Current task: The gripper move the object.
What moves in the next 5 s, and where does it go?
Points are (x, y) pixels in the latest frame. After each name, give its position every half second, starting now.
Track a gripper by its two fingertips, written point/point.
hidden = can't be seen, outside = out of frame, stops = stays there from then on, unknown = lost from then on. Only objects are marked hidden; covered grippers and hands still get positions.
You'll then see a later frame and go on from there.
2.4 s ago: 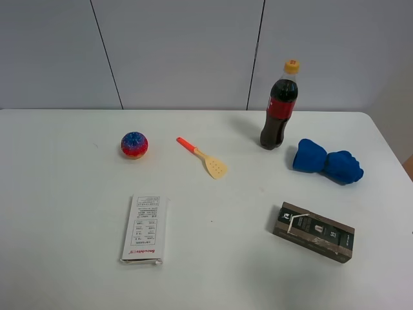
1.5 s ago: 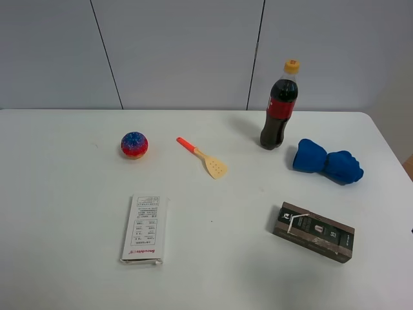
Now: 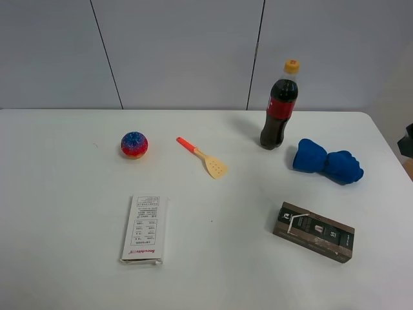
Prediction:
black robot gripper: (400, 150)/(407, 130) (389, 142)/(396, 122) (367, 141)/(368, 122) (344, 156)/(342, 140) (348, 142)/(347, 123) (348, 142)/(347, 123) (348, 131)/(349, 112) (351, 148)/(350, 129) (345, 161)/(337, 145) (327, 160)/(324, 144) (312, 161)/(314, 145)

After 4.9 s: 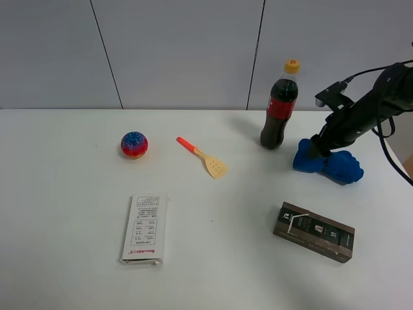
rolled blue towel: (327, 162) (331, 163) (336, 165) (341, 165) (320, 161) (259, 159) (218, 167) (216, 182) (213, 188) (210, 194) (210, 194)
black robot gripper: (313, 158)/(314, 142) (308, 170)/(315, 155) (312, 174)/(319, 159) (320, 171)/(327, 158) (298, 167)/(305, 155) (239, 168)/(245, 155) (199, 178)/(204, 163) (208, 162)/(212, 148) (233, 101)/(233, 88) (291, 43)/(288, 31) (390, 132)/(388, 117)

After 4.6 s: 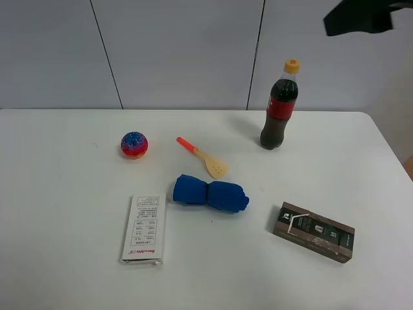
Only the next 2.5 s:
black robot gripper: (329, 34)/(326, 21) (405, 156)/(404, 141) outside outside outside outside

